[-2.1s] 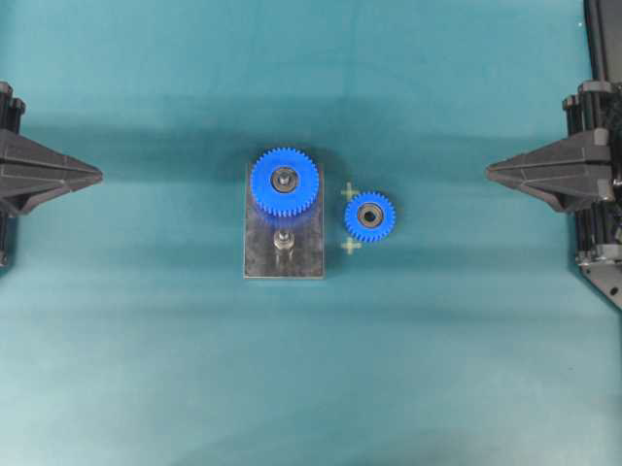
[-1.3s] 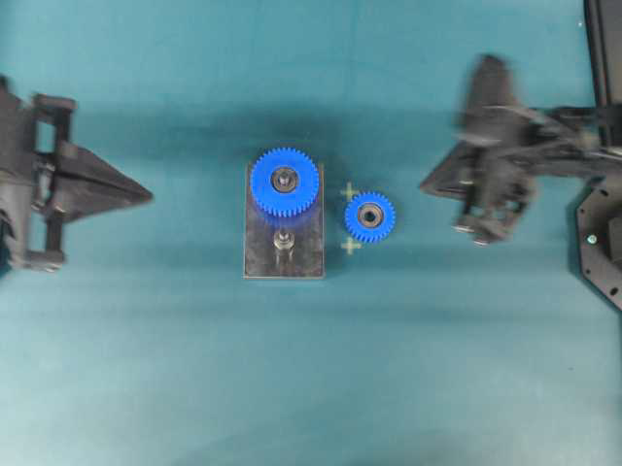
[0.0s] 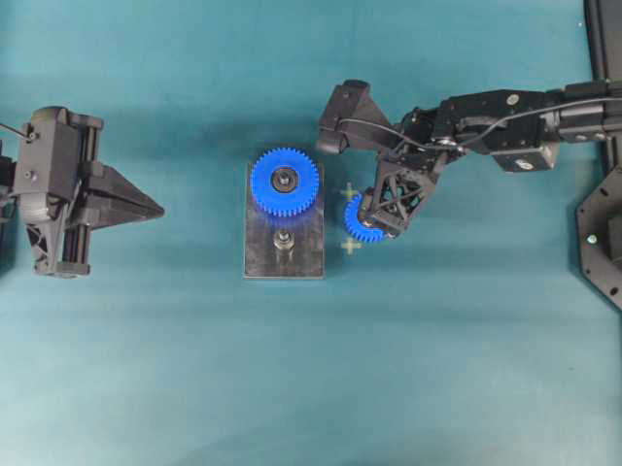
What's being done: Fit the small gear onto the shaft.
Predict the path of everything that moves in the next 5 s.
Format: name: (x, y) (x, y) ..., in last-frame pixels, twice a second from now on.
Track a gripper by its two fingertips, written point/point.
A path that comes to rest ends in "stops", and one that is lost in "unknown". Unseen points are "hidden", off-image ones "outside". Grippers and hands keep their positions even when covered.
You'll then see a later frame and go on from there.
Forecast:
small blue gear: (369, 217) (350, 221) (317, 228) (284, 236) stops
robot's right gripper: (375, 218)/(393, 176) (382, 216)/(389, 198) (310, 210)/(317, 188) (292, 228)/(298, 206) (290, 229)/(295, 208) (284, 237)/(293, 196) (272, 218)/(276, 200) (302, 212)/(302, 212) (302, 227)/(302, 227) (292, 216)/(292, 216) (322, 280)/(322, 280)

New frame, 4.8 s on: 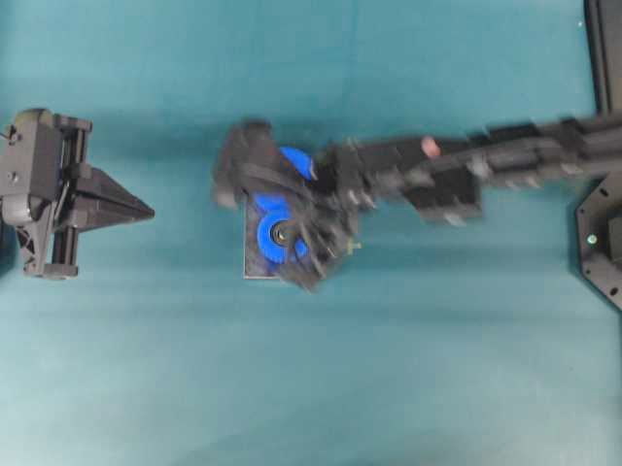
robot's left gripper: (154, 214)/(154, 216) (153, 215)/(153, 218) (152, 217)/(152, 220) (152, 217)/(151, 219) (148, 217)/(147, 220) (142, 217)/(142, 219) (142, 217)/(142, 219) (141, 216)/(141, 219) (141, 217)/(141, 219) (137, 220)/(137, 223) (126, 218)/(126, 221)
robot's right gripper: (319, 247)/(319, 247) (294, 219)/(294, 219) (304, 247)/(304, 247) (263, 240)/(263, 240) (264, 241)/(264, 241) (279, 245)/(279, 245) (291, 243)/(291, 243) (337, 193)/(337, 193) (386, 199)/(386, 199) (385, 216)/(385, 216) (386, 218)/(386, 218)

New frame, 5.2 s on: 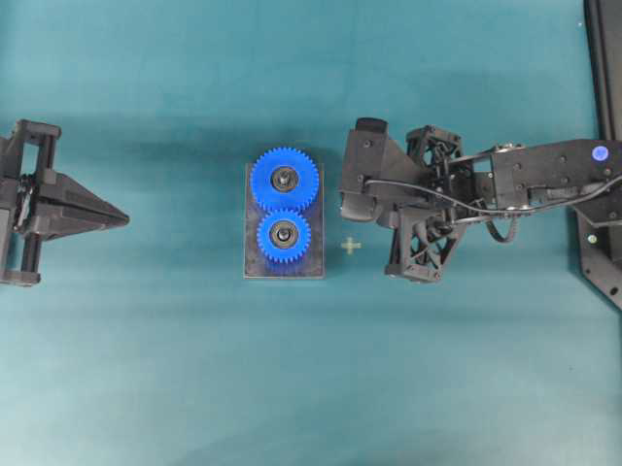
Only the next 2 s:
robot's right gripper: (386, 219)/(386, 219) (383, 219)/(383, 219) (363, 226)/(363, 226) (361, 235)/(361, 235) (350, 236)/(350, 236)

